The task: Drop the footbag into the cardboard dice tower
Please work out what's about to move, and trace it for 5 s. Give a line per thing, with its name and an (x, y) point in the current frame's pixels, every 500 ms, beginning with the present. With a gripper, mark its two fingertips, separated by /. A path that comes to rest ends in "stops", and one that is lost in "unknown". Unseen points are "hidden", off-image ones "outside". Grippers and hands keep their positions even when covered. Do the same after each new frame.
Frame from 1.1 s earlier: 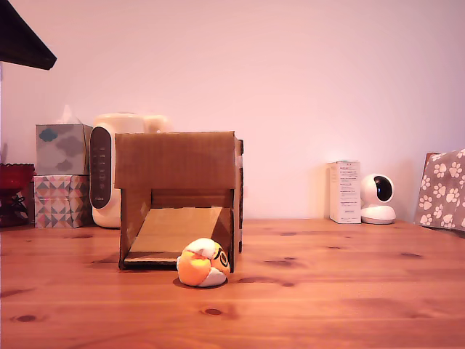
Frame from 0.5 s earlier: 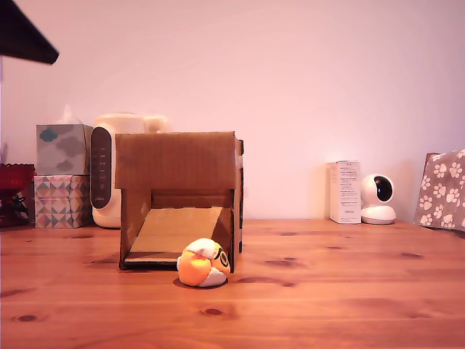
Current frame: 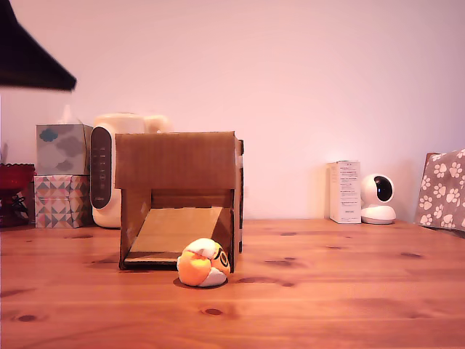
orange and white footbag: (203, 262) (203, 262) (203, 262) (203, 262) (203, 262) (204, 262) (202, 249) (182, 172) (157, 71) (173, 52) (189, 113)
black robot gripper: (73, 84)/(71, 84) (100, 118)/(97, 117) (149, 170)/(146, 169) (178, 209)/(146, 215) (216, 227)/(170, 233) (227, 263)/(190, 264) (215, 247)/(202, 247) (197, 170)/(183, 174) (174, 69)/(160, 74) (186, 49)/(172, 53) (201, 77)/(184, 81)

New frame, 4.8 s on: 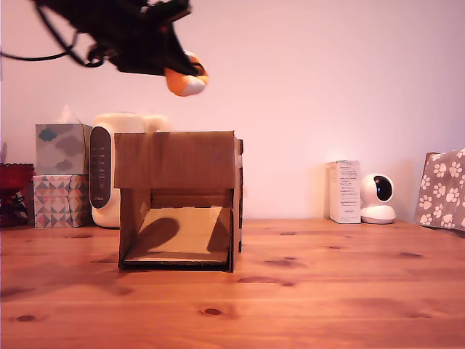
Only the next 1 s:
orange and white footbag: (186, 73) (193, 172) (181, 241)
black robot gripper: (197, 72)/(184, 75) (207, 84)/(183, 90) (197, 76)/(181, 81)

